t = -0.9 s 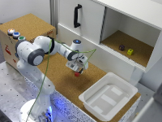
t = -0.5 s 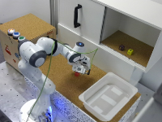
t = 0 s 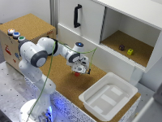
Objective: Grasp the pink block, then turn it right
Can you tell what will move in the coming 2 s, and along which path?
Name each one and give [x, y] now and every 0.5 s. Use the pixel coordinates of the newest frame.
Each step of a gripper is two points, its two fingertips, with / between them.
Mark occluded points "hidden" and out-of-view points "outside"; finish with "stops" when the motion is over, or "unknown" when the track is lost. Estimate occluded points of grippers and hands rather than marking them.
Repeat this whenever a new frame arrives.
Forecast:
pink block: [77, 74] [76, 74] [76, 73] [76, 72] [77, 70]
gripper: [82, 71]/[74, 69] [79, 71]/[75, 70] [79, 69]/[77, 68] [79, 70]/[78, 68] [78, 70]/[80, 68]

